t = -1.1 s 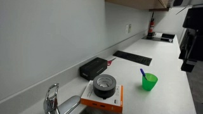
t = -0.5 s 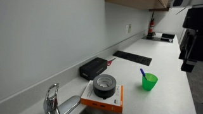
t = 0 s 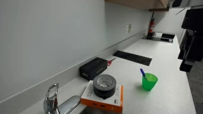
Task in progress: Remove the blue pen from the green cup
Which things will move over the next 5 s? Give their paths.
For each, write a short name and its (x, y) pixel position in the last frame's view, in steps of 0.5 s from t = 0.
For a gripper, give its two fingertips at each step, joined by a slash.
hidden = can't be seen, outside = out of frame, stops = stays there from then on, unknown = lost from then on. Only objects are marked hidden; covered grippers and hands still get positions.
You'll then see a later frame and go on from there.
blue pen: (145, 77) (145, 77) (145, 77) (145, 77) (145, 77) (145, 77) (145, 78) (147, 76) (151, 69) (161, 70) (164, 88)
gripper: (182, 59)/(184, 70) (166, 58)/(161, 65) (163, 60)/(157, 67) (163, 60)/(157, 67) (154, 64)/(147, 71) (146, 67)/(138, 73) (144, 70)/(139, 74) (142, 71)/(141, 72) (146, 58)/(144, 59) (158, 55)/(156, 56) (153, 81)/(152, 83)

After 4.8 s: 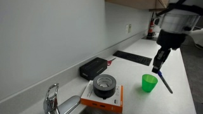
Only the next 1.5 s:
blue pen: (165, 82) (163, 98) (161, 107) (158, 107)
gripper: (156, 70)/(155, 71) (151, 94)/(150, 96) (147, 95)/(145, 101) (145, 87)/(141, 101)

